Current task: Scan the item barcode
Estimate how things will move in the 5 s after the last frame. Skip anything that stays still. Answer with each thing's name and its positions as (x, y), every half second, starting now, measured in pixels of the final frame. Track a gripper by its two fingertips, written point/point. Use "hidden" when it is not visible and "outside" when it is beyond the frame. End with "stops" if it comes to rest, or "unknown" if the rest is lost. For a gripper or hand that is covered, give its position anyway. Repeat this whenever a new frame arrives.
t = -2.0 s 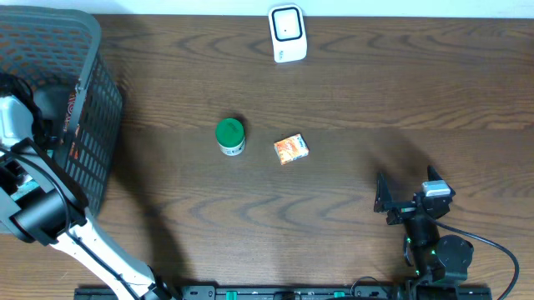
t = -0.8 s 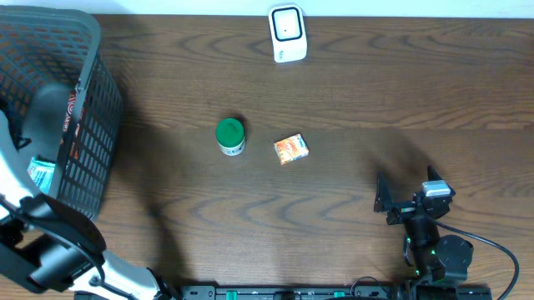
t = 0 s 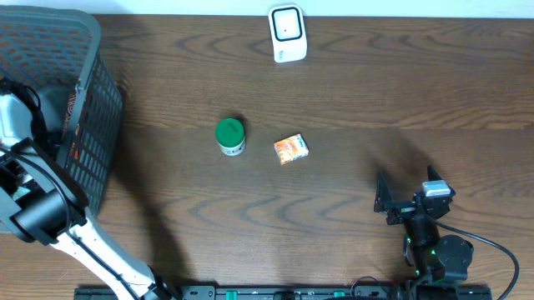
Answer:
light teal wipes packet: (29, 180) (29, 180) (26, 176) (23, 175) (17, 167) (20, 116) (150, 59) (285, 95) (325, 132) (323, 135) (325, 140)
robot's left gripper: (40, 193)/(50, 161) (35, 203)/(47, 173) (41, 200)/(42, 198) (34, 195)/(35, 193) (15, 178)/(17, 177) outside (159, 35)/(161, 33) (305, 103)/(307, 103) (322, 140)/(325, 140) (326, 138)/(328, 139) (334, 141)/(336, 143)

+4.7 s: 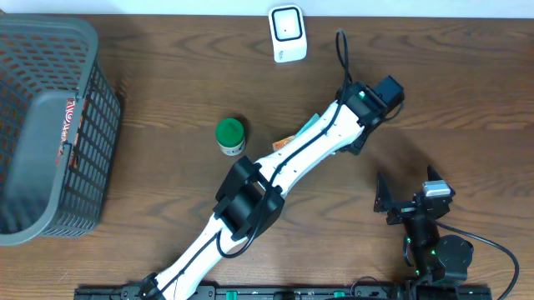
light teal wipes packet: (322, 136) (328, 143) (332, 149) stops
robot's left gripper: (331, 138)/(333, 139) (338, 145)/(340, 147) (318, 120)/(348, 140) (126, 24)/(185, 15) outside/(27, 73) (13, 114)/(60, 96) (35, 131)/(78, 117) (43, 123)/(85, 110) (31, 113)/(75, 100) outside outside

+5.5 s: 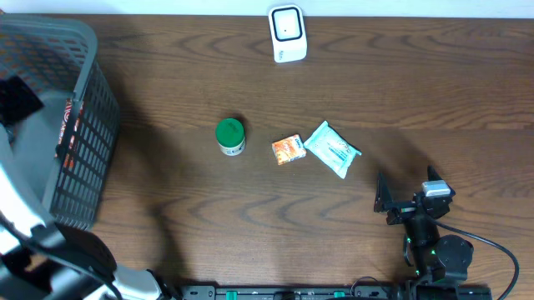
red candy bar: (68, 133) (68, 133) (68, 133) (68, 133) (68, 133) (25, 88) (255, 77) (324, 135) (317, 150) (305, 152) (302, 152)
robot's left gripper: outside/(25, 102) (16, 144)/(60, 130) (33, 143)/(75, 138) (55, 142)/(92, 139) (63, 142)/(65, 142) (6, 54)/(9, 53) (256, 92)/(257, 93) (326, 151)/(326, 151) (308, 162)/(310, 162) (294, 161)/(314, 163) (285, 128)/(324, 135)

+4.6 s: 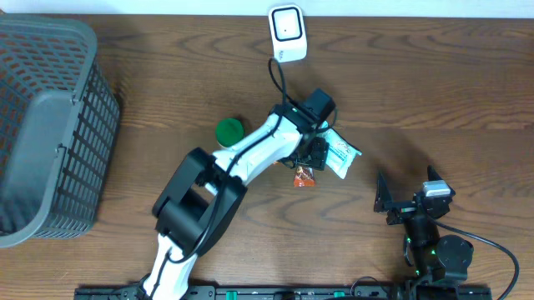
red candy bar: (302, 152) (302, 152) (302, 152) (302, 152) (302, 152) (302, 152) (302, 152) (302, 156) (303, 160) (303, 164) (312, 162)
small orange packet: (283, 148) (281, 148) (281, 148) (281, 148) (281, 148) (281, 148) (281, 148) (279, 151) (277, 155) stops
robot's left gripper: (292, 158)/(319, 163) (285, 125)/(323, 131) (267, 113)/(306, 113) (291, 66)/(333, 67) (305, 83)/(344, 86) (294, 107)/(333, 98) (288, 121)/(323, 105) (283, 124)/(316, 107) (286, 132)/(308, 123) (283, 140)/(292, 137) (289, 119)/(291, 119)

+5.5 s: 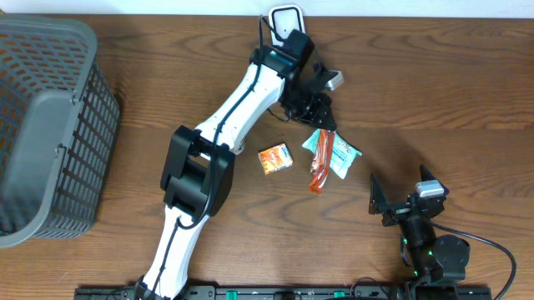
light teal wipes packet: (332, 149) (332, 149) (332, 149) (333, 151) (339, 147) (342, 136) stops
red candy bar: (322, 159) (322, 156) (323, 157) (328, 172) (325, 176) (317, 170) stops
robot's left gripper: (333, 127)/(334, 128) (333, 105)/(334, 105) (337, 133)/(337, 133) (343, 145)/(344, 146) (342, 145)/(347, 148) (335, 128)/(349, 130) (307, 118)/(309, 118) (312, 144)/(314, 144) (309, 163)/(310, 163) (303, 139)/(304, 140) (317, 157)/(319, 157)

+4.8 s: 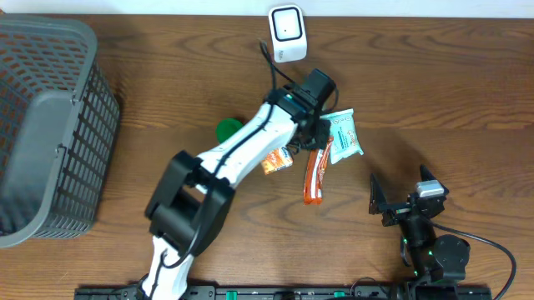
red candy bar: (317, 170) (317, 172) (317, 172) (318, 172) (319, 172) (323, 182) (321, 184) (308, 180) hidden (302, 176) (301, 178)
robot's left gripper: (314, 145)/(316, 145) (318, 160)/(319, 161) (316, 128)/(317, 129) (318, 156)/(319, 156) (323, 156)/(324, 157) (325, 173)/(326, 174) (318, 176)/(319, 176) (305, 146)/(306, 146) (294, 170)/(324, 180) (281, 178)/(308, 192) (296, 188)/(297, 189)

